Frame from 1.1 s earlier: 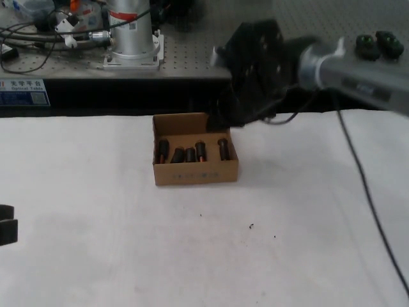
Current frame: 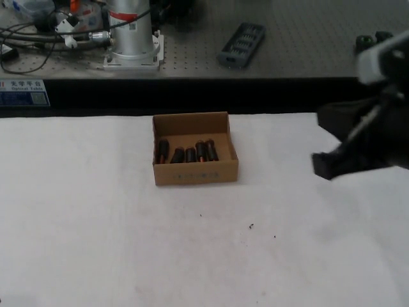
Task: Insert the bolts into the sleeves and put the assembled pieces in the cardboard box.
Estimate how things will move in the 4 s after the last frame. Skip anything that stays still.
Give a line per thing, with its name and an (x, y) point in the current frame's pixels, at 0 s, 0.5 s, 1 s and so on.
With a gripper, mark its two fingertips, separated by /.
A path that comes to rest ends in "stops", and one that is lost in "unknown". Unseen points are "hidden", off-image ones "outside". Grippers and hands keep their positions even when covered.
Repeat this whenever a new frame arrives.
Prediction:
robot's right gripper: (352, 112)/(355, 111) (376, 152)/(379, 151) outside outside outside stops

